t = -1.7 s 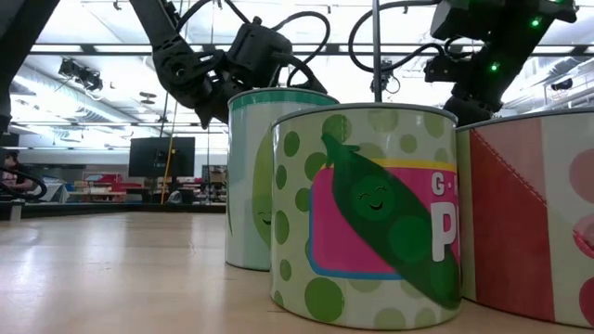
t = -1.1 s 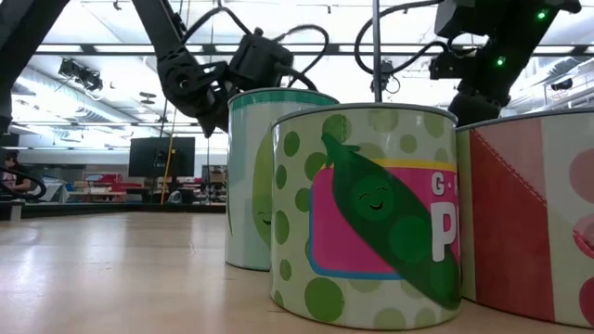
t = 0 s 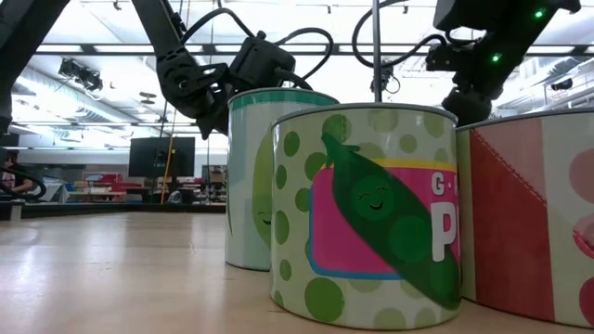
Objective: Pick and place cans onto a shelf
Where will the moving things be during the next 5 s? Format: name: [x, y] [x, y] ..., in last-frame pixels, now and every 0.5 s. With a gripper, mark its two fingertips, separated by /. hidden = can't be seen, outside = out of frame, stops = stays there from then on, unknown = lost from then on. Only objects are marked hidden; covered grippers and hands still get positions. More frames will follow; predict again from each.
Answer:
robot's right gripper: [441, 141]/[451, 122] [447, 149]/[455, 134] [442, 144]/[450, 125] [434, 142]/[442, 122] [435, 136]/[442, 121] [442, 138]/[448, 130] [423, 138]/[431, 129] [403, 130]/[415, 122] [406, 149]/[420, 134] [412, 151]/[424, 136] [413, 152]/[420, 137]

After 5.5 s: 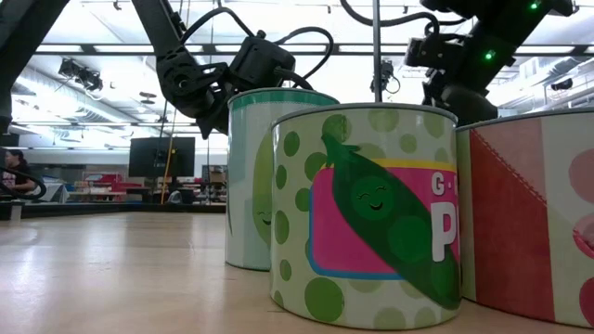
robot's left gripper: [336, 178]/[358, 184] [337, 178]/[358, 184] [336, 178]/[358, 184] [336, 179]/[358, 184] [314, 186]/[325, 196] [281, 154]/[274, 146] [217, 127]/[173, 72] [210, 76]/outside [262, 39]/outside [254, 95]/[232, 56] [253, 130]/[229, 118]
robot's right gripper: [420, 155]/[415, 137] [415, 133]/[406, 117] [424, 138]/[420, 117] [419, 141]/[418, 119] [402, 101]/[404, 87] [416, 91]/[415, 78] [418, 41]/[414, 44] [409, 26]/[400, 27] [403, 36]/[401, 39] [402, 34]/[401, 41] [401, 37]/[401, 44]

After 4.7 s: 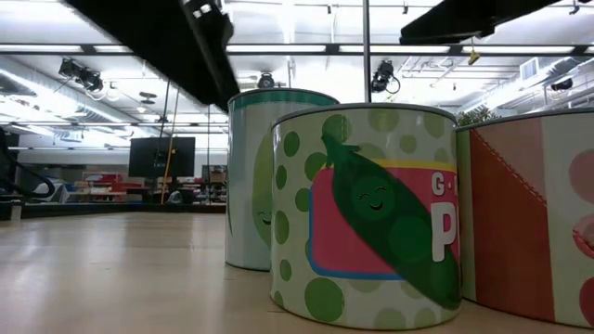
teal-rimmed vegetable can: [283, 179] [289, 179] [294, 179] [280, 178] [297, 121] [366, 98] [391, 136] stops
robot's left gripper: [243, 116]/[211, 95] [261, 138]/[251, 129] [280, 166]/[279, 163] [278, 166]/[278, 166] [274, 102]/[272, 99] [352, 104]/[361, 92] [376, 139]/[389, 130] [349, 105]/[351, 100] [238, 106]/[199, 68] [304, 126]/[331, 42] [312, 147]/[354, 61]

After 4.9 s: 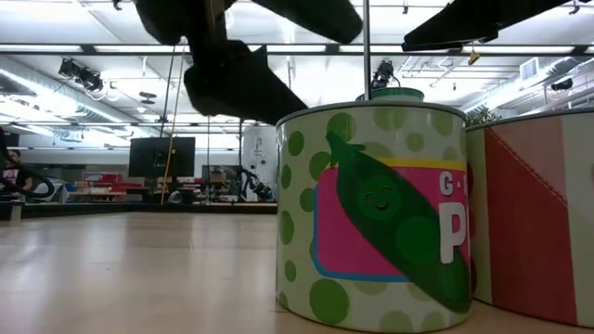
green peas can: [374, 216] [360, 217] [315, 211] [261, 205] [235, 204] [228, 204] [240, 184] [280, 122] [343, 41] [366, 13] [370, 17]
robot's left gripper: [313, 129]/[352, 35] [296, 194]/[329, 154] [275, 182]/[291, 182] [252, 170]/[245, 196] [232, 140]/[213, 128] [206, 197]/[190, 203] [230, 204]/[232, 211] [270, 106]/[279, 100] [335, 52]/[356, 35] [355, 25]/[379, 1] [361, 31]/[387, 9]
robot's right gripper: [403, 42]/[402, 48] [403, 41]/[402, 48] [403, 41]/[402, 48] [403, 41]/[402, 48] [403, 42]/[403, 50] [404, 42]/[402, 50] [404, 42]/[402, 50] [398, 36]/[396, 46] [383, 44]/[382, 53] [373, 44]/[375, 51] [363, 42]/[369, 45]

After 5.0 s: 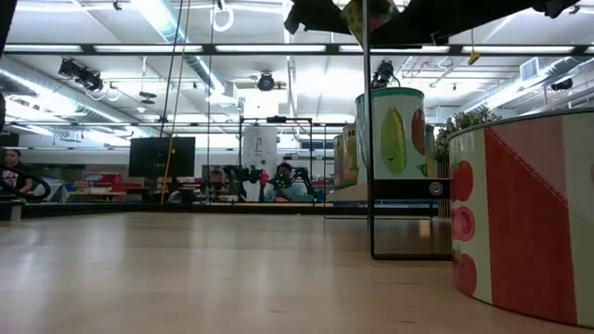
green peas can: [370, 17] [370, 19] [373, 20] [402, 32] [437, 86] [452, 120] [455, 140] [457, 157] [457, 161] stops
robot's left gripper: [361, 31]/[387, 9] [360, 34]/[385, 12] [364, 28]/[388, 5] [355, 7]/outside [337, 20]/outside [335, 18]/outside [345, 54]/[365, 29] [343, 57]/[361, 33] [335, 65]/[350, 43] [329, 70]/[342, 50] [322, 75]/[334, 57]
robot's right gripper: [363, 42]/[369, 45] [361, 31]/[366, 34] [364, 33]/[369, 36] [397, 43]/[395, 50] [429, 89]/[422, 100] [452, 141]/[445, 153] [455, 157]/[449, 167] [457, 180]/[451, 187] [454, 170]/[449, 174] [451, 135]/[444, 142] [492, 143]/[475, 145]

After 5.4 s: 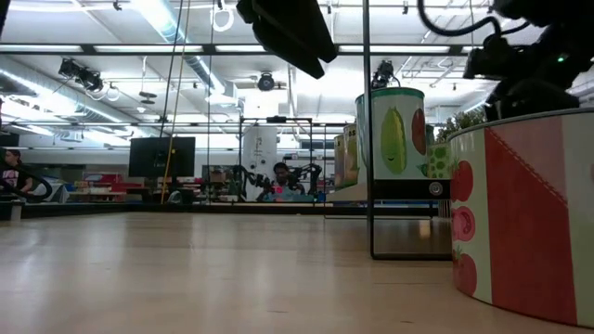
robot's left gripper: [321, 76]/[333, 58] [303, 56]/[307, 29] [272, 29]/outside outside outside outside outside outside outside outside outside
robot's right gripper: [481, 166]/[475, 158] [472, 144]/[468, 142] [454, 62]/[443, 80] outside/[447, 11] outside outside outside outside/[476, 34] outside/[456, 101] outside/[435, 114] outside/[437, 168]

